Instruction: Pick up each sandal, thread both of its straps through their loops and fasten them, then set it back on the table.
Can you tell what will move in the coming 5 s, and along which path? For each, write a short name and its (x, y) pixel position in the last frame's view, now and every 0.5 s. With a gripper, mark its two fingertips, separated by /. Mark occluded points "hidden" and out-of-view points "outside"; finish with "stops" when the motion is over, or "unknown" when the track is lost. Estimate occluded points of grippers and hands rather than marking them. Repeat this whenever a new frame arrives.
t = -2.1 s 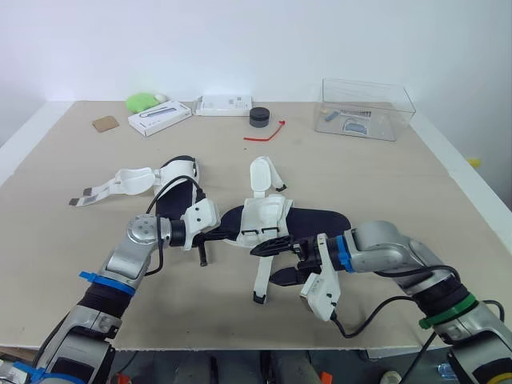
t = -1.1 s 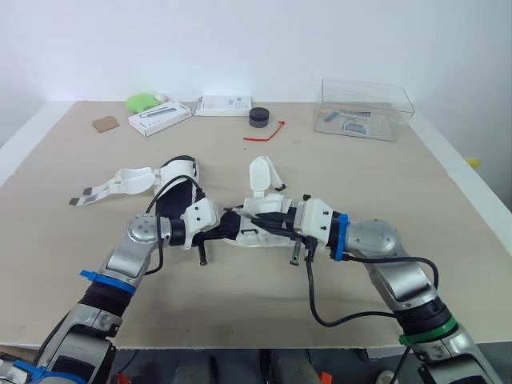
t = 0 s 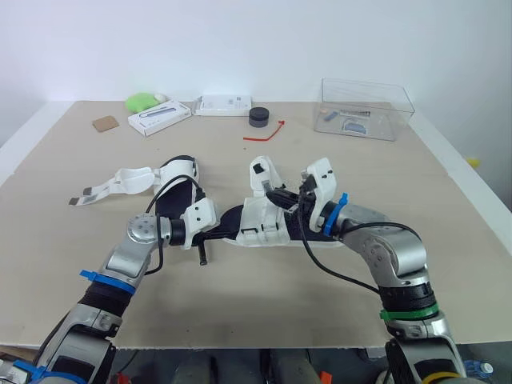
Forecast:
right gripper: (268, 191)/(266, 194) (278, 183)/(269, 189) (292, 166)/(271, 178) (269, 178)/(264, 180) (272, 187)/(269, 190) (258, 180)/(254, 182) (243, 172)/(239, 175) (232, 169)/(227, 169) (228, 147)/(223, 146) (231, 139)/(227, 139) (229, 164)/(228, 167)

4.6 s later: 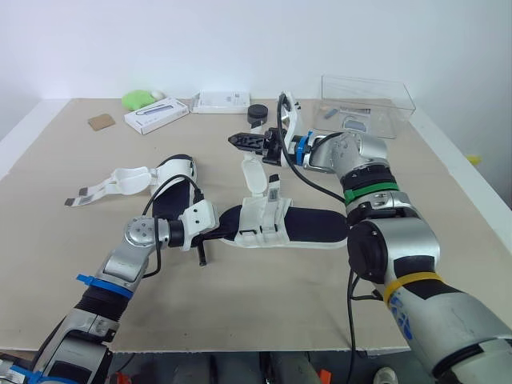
right gripper: (232, 140)/(228, 139) (228, 173)/(228, 177) (229, 205)/(233, 210) (246, 194)/(250, 220) (255, 206)/(256, 242) (254, 243)/(247, 270) (248, 259)/(238, 276) (238, 255)/(232, 266) (228, 252)/(225, 256) (237, 229)/(234, 232) (247, 203)/(244, 206)

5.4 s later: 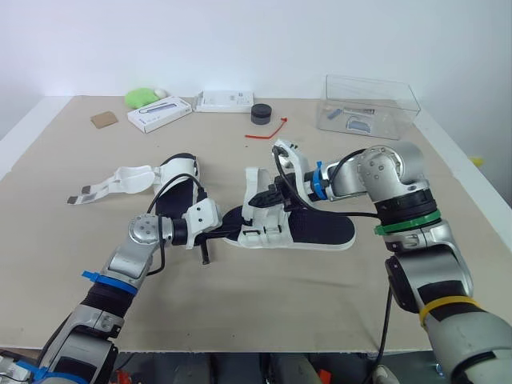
right gripper: (251, 200)/(248, 203) (254, 210)/(250, 213) (254, 207)/(250, 210) (254, 205)/(250, 208) (254, 204)/(251, 207) (255, 209)/(251, 212) (255, 215)/(252, 218) (250, 223)/(247, 226) (245, 218)/(242, 221) (247, 213)/(244, 216) (256, 217)/(247, 228)

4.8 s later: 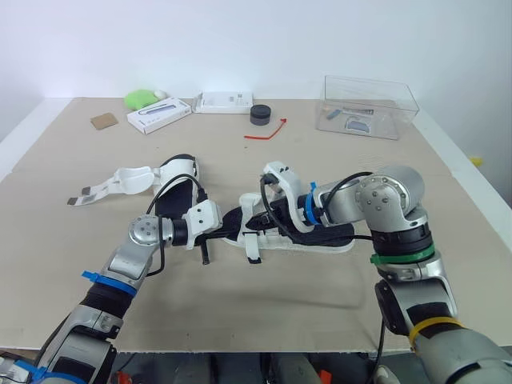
right gripper: (249, 222)/(246, 226) (266, 210)/(248, 231) (258, 246)/(242, 269) (262, 247)/(244, 269) (262, 248)/(242, 268) (248, 261)/(243, 266) (255, 270)/(252, 274) (268, 243)/(258, 260) (255, 233)/(266, 263) (235, 236)/(251, 264) (240, 245)/(248, 257)

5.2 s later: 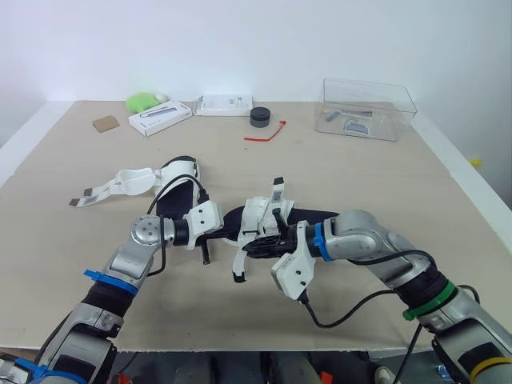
right gripper: (242, 248)/(246, 254) (240, 242)/(243, 248) (240, 218)/(238, 222) (247, 205)/(244, 208) (252, 200)/(249, 203) (261, 187)/(250, 197) (265, 172)/(244, 192) (253, 186)/(234, 202) (235, 202)/(227, 207) (242, 195)/(232, 204) (237, 198)/(225, 210)

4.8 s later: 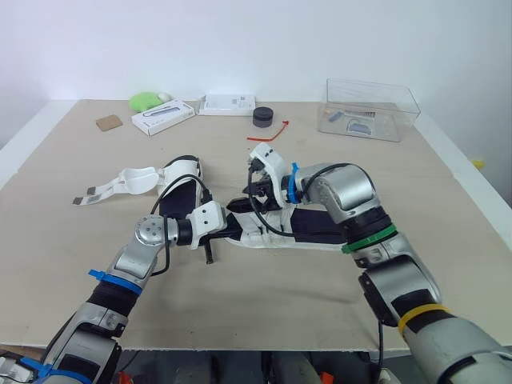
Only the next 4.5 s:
right gripper: (242, 191)/(226, 207) (230, 209)/(224, 214) (230, 206)/(226, 210) (251, 186)/(247, 189) (262, 192)/(258, 194) (262, 186)/(257, 189) (247, 185)/(241, 188) (281, 171)/(272, 180) (305, 183)/(298, 205) (294, 197)/(291, 223)

